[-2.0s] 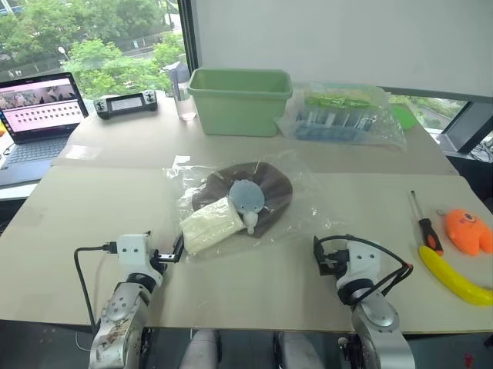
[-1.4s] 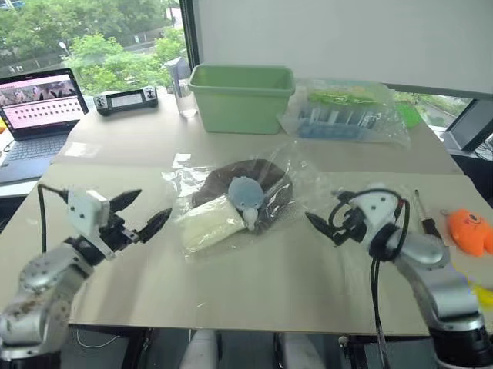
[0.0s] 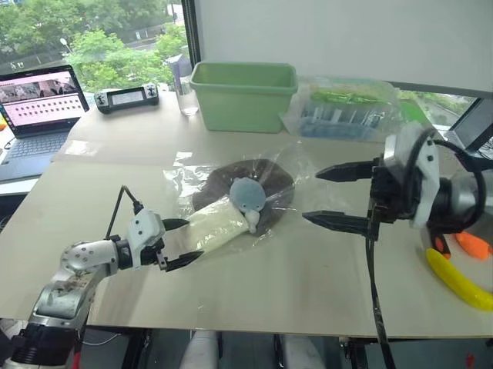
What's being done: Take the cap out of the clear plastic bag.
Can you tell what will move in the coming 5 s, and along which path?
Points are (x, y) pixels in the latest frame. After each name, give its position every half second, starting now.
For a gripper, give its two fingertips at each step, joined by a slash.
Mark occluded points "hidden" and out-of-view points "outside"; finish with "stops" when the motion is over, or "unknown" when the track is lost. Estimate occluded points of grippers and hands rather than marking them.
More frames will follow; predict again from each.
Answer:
cream packet in plastic wrap: (213, 224) (217, 227) (225, 224) (213, 228) (216, 228) (217, 229) (213, 204) (151, 185) (120, 187) stops
left gripper: (190, 222)/(204, 251) (203, 241)/(204, 243) (218, 153)/(223, 163) (243, 188)/(258, 216) (216, 203)/(233, 228) (228, 228)/(231, 230) (220, 198)/(223, 201) (153, 179)/(156, 183) (134, 175)/(140, 182) (181, 141)/(201, 157) (241, 153)/(262, 173)
right gripper: (302, 214)/(315, 175) (304, 215)/(317, 176) (303, 218)/(314, 178) (301, 214)/(314, 175) (300, 215)/(314, 176) (302, 213)/(317, 176) (301, 211)/(315, 173) (291, 179)/(305, 139) (292, 156)/(310, 116) (293, 157)/(312, 118) (295, 160)/(316, 121)

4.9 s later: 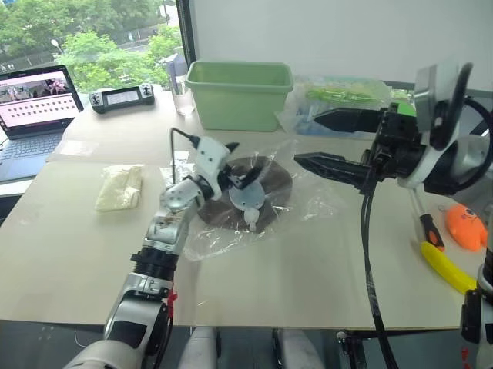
cream packet in plastic wrap: (120, 188) (120, 188) (120, 188) (124, 185) (127, 184) (127, 184) (121, 186) (115, 187) (112, 188) (109, 190) (99, 194)
blue and white plush toy: (247, 198) (245, 202) (243, 182) (123, 188) (54, 196) (52, 195) (44, 198) (37, 200) (33, 201) (29, 203) (20, 210)
brown cap: (243, 194) (243, 195) (244, 195) (247, 195) (249, 194) (248, 194) (243, 194) (240, 194) (237, 194) (234, 194) (223, 190)
clear plastic bag: (246, 199) (245, 200) (246, 199) (248, 199) (249, 198) (249, 198) (244, 198) (241, 199) (239, 199) (236, 199) (224, 197)
left gripper: (240, 143)/(263, 165) (248, 195)/(257, 206) (243, 176)/(250, 181) (123, 180)/(135, 186) (46, 172)/(76, 175) (67, 116)/(109, 117) (135, 117)/(171, 125) (182, 160)/(202, 183) (215, 182)/(225, 214) (209, 179)/(220, 212) (201, 178)/(213, 210)
right gripper: (293, 158)/(313, 118) (303, 169)/(326, 133) (304, 167)/(327, 132) (292, 168)/(312, 133) (285, 171)/(302, 135) (286, 183)/(300, 147) (281, 200)/(295, 170) (272, 229)/(287, 214) (271, 240)/(273, 227) (269, 236)/(260, 219) (246, 218)/(240, 208)

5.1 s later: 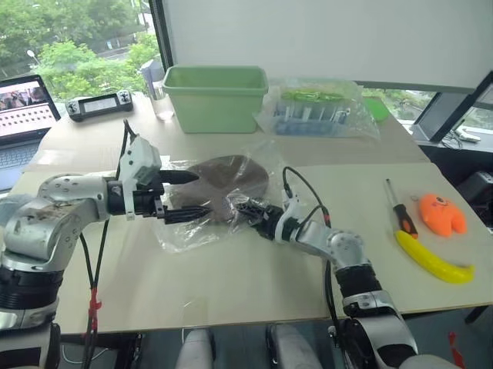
brown cap: (220, 189) (221, 193) (240, 195) (247, 176) (245, 178) (247, 178) (247, 178) (246, 179) (245, 179) (246, 179) (250, 184)
clear plastic bag: (222, 196) (223, 197) (241, 194) (249, 174) (247, 177) (248, 177) (248, 177) (247, 177) (247, 178) (247, 178) (251, 182)
left gripper: (200, 178)/(212, 210) (199, 177)/(212, 209) (202, 180)/(215, 211) (204, 181)/(217, 212) (205, 180)/(218, 211) (212, 178)/(223, 210) (217, 188)/(227, 220) (222, 204)/(231, 238) (230, 208)/(239, 241) (237, 191)/(245, 216) (242, 190)/(248, 208)
right gripper: (240, 213)/(236, 205) (249, 209)/(248, 205) (276, 197)/(277, 193) (286, 169)/(293, 157) (286, 186)/(302, 159) (254, 221)/(267, 201) (247, 212)/(255, 200) (247, 191)/(251, 185) (247, 178)/(248, 175) (248, 175)/(249, 172) (248, 173)/(249, 170)

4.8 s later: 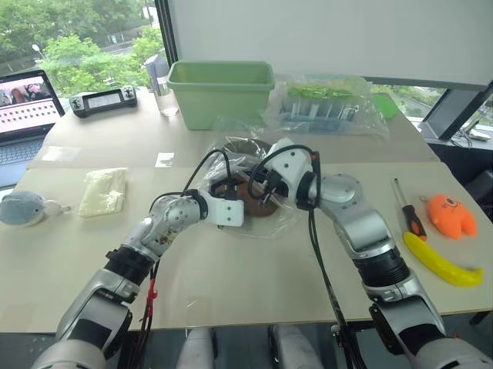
blue and white plush toy: (28, 208) (26, 210) (23, 211) (20, 214) hidden hidden hidden hidden (30, 204) (24, 208) hidden
brown cap: (246, 178) (255, 194) (260, 204) (246, 195) (235, 209) (210, 160) (191, 86) (173, 12) (147, 127) (151, 160) (151, 163)
clear plastic bag: (247, 178) (256, 187) (263, 194) (253, 194) (243, 198) (241, 194) (239, 193) (237, 192) (238, 196) (246, 195) (269, 168)
left gripper: (240, 182)/(248, 204) (245, 201)/(249, 214) (246, 214)/(247, 220) (230, 197)/(231, 203) (214, 195)/(213, 203) (191, 132)/(191, 139) outside outside (150, 125)/(156, 131) (186, 156)/(201, 174) (180, 96)/(200, 112)
right gripper: (248, 174)/(250, 171) (247, 173)/(248, 170) (246, 172)/(247, 169) (246, 175)/(248, 172) (245, 178)/(246, 176) (249, 183)/(250, 180) (245, 186)/(246, 183) (241, 189)/(243, 187) (239, 191)/(240, 188) (241, 189)/(243, 187) (265, 163)/(267, 161)

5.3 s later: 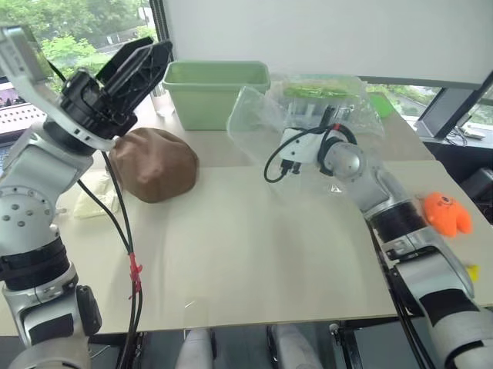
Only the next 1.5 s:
clear plastic bag: (287, 143) (248, 188) stops
left gripper: (152, 38)/(172, 43) (177, 59)/(204, 77) (198, 70)/(231, 88) (169, 124)/(203, 130)
right gripper: (287, 138)/(289, 136) (220, 213)/(223, 209) (210, 209)/(226, 184) (291, 148)/(317, 143)

